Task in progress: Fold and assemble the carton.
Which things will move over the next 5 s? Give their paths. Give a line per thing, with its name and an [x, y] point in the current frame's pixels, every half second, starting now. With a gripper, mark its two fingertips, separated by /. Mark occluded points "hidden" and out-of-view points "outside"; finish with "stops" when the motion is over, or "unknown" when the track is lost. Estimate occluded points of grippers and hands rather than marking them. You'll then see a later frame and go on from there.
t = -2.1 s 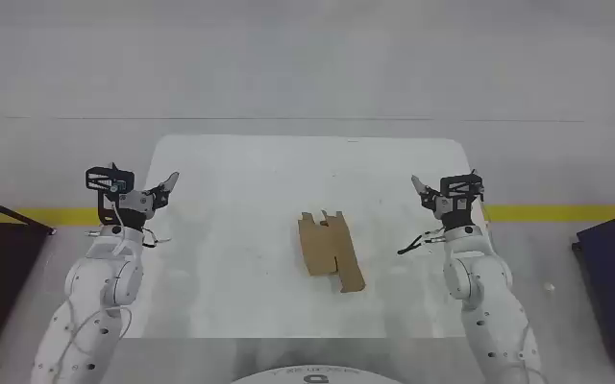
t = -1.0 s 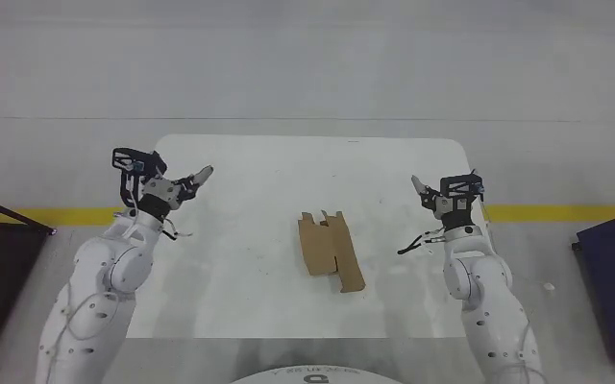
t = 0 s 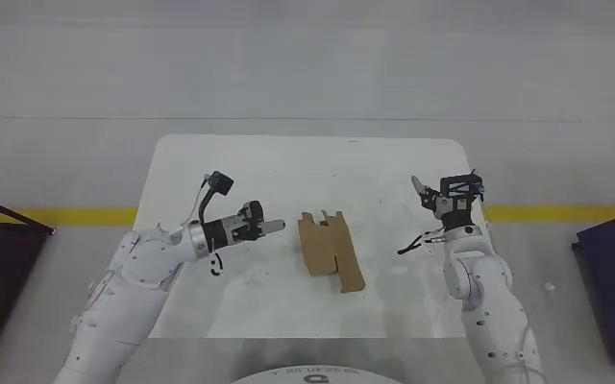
brown cardboard carton: [330, 250] [330, 250] [331, 250] [337, 251] [338, 243] [330, 234] [329, 231] [331, 227] [332, 224] [334, 220] [333, 212]
left gripper: [284, 224]/[256, 204] [309, 236]/[286, 230] [319, 242]/[301, 244] [320, 251]/[312, 252] [320, 245]/[314, 247] [312, 239]/[307, 242] [310, 237]/[305, 240] [311, 234]/[307, 237] [311, 233]/[307, 235] [309, 228]/[304, 231] [265, 198]/[251, 198]
right gripper: [412, 176]/[475, 170] [412, 176]/[475, 170] [412, 176]/[475, 170] [412, 175]/[475, 170] [402, 186]/[461, 174] [375, 222]/[419, 189] [377, 230]/[404, 211] [377, 240]/[381, 244] [363, 246]/[367, 249] [351, 251]/[354, 252] [351, 239]/[355, 239]

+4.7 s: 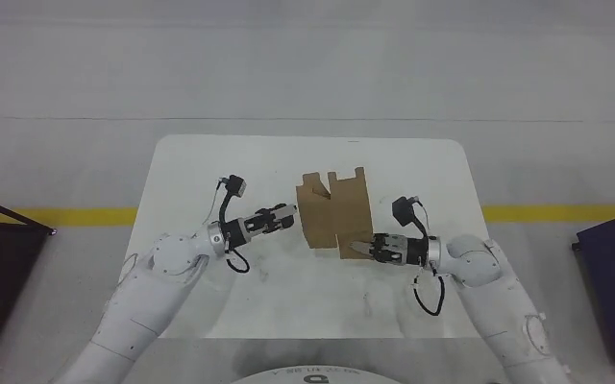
brown cardboard carton: [335, 213] [332, 211] [330, 226] [331, 243] [339, 228] [337, 212] [325, 213] [309, 212] [308, 214] [305, 212] [307, 208]
left gripper: [296, 207]/[287, 209] [245, 192]/[227, 191] [246, 192]/[227, 191] [246, 192]/[227, 191] [253, 194]/[230, 188] [263, 199]/[237, 186] [283, 209]/[251, 190] [311, 221]/[272, 196] [318, 226]/[279, 199] [311, 224]/[273, 196] [308, 224]/[272, 193]
right gripper: [350, 245]/[354, 247] [353, 235]/[357, 234] [357, 243]/[359, 241] [362, 251]/[363, 248] [362, 242]/[363, 240] [357, 234]/[360, 233] [345, 235]/[348, 233] [327, 234]/[330, 232] [321, 236]/[324, 233] stops

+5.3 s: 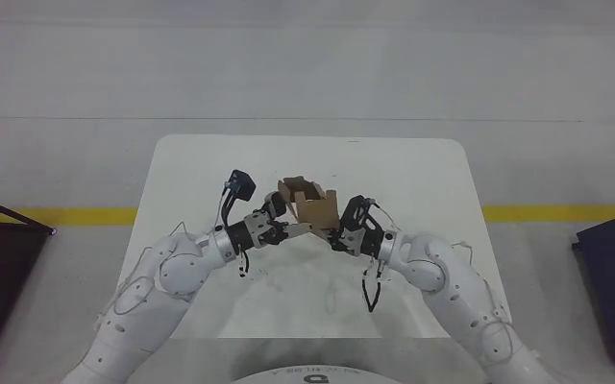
brown cardboard carton: [310, 205] [307, 204] [303, 210] [300, 215] [302, 219] [306, 221] [311, 215] [313, 206] [305, 204] [297, 206] [293, 207]
left gripper: [311, 227]/[277, 194] [313, 225]/[279, 194] [304, 218]/[270, 191] [295, 212]/[261, 188] [298, 221]/[264, 199] [303, 227]/[267, 204] [297, 220]/[257, 192] [291, 214]/[246, 174] [303, 228]/[260, 176] [309, 237]/[272, 185] [302, 233]/[275, 192]
right gripper: [317, 232]/[320, 229] [309, 235]/[312, 232] [310, 236]/[313, 233] [311, 237]/[314, 234] [315, 235]/[317, 232] [320, 230]/[323, 228] [323, 228]/[326, 225] [321, 227]/[324, 224] [315, 228]/[318, 225] [308, 229]/[311, 227] [303, 231]/[306, 228]

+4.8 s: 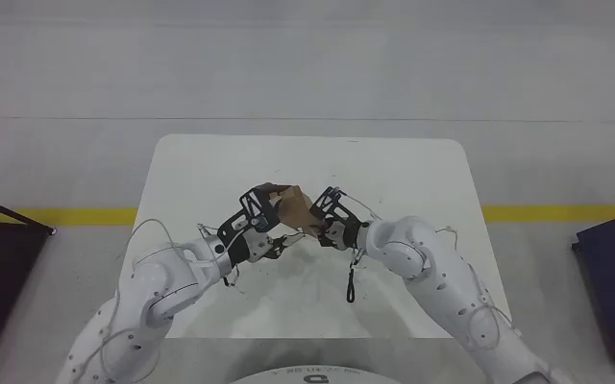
left gripper: [305, 234]/[274, 189] [298, 231]/[276, 196] [297, 220]/[289, 202] [292, 213]/[276, 194] [268, 196]/[222, 170] [276, 199]/[237, 178] [279, 202]/[239, 178] [270, 199]/[230, 180] [280, 203]/[243, 185] [286, 202]/[250, 185] [275, 180]/[234, 162]
right gripper: [305, 229]/[307, 227] [301, 232]/[304, 229] [300, 227]/[303, 224] [303, 222]/[306, 219] [304, 226]/[307, 223] [300, 231]/[303, 228] [299, 232]/[302, 229] [298, 232]/[300, 230] [296, 233]/[299, 230] stops

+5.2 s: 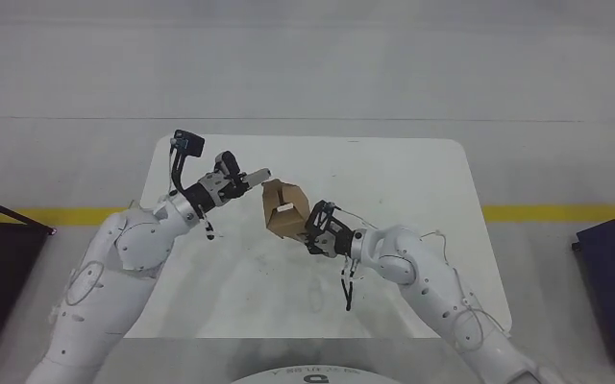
brown cardboard carton: [285, 209] [285, 212] [286, 215] [289, 217] [289, 215] [285, 223] [283, 229] [283, 229] [286, 228] [290, 228] [294, 228]
left gripper: [270, 172]/[228, 153] [273, 172]/[229, 154] [279, 178]/[236, 158] [297, 199]/[257, 173] [296, 204]/[258, 174] [275, 206]/[244, 168] [274, 214]/[244, 177] [284, 226]/[254, 186] [285, 227]/[263, 193] [284, 225]/[271, 200] [283, 223]/[280, 207]

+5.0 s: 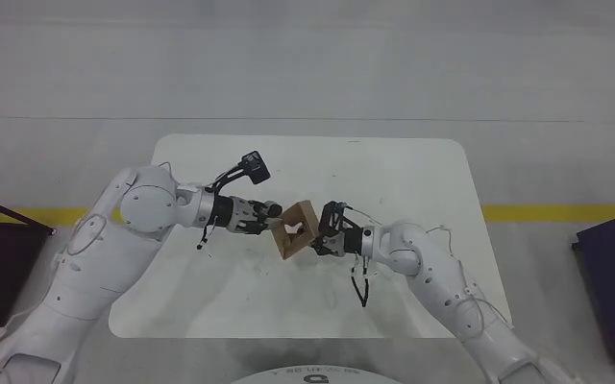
brown cardboard carton: [294, 228] [297, 218] [305, 209] [311, 206] [316, 208] [322, 210] [321, 214] [317, 220] [316, 223] [311, 234] [321, 222]
left gripper: [283, 223]/[280, 207] [290, 224]/[271, 189] [275, 206]/[247, 180] [267, 199]/[235, 178] [266, 199]/[233, 178] stops
right gripper: [300, 242]/[303, 239] [301, 240]/[304, 237] [302, 233]/[305, 230] [305, 229]/[308, 227] [310, 231]/[313, 228] [316, 232]/[319, 230] [315, 233]/[318, 231] [309, 234]/[312, 231] [310, 228]/[312, 230] [307, 229]/[308, 232] [316, 176]/[327, 234]

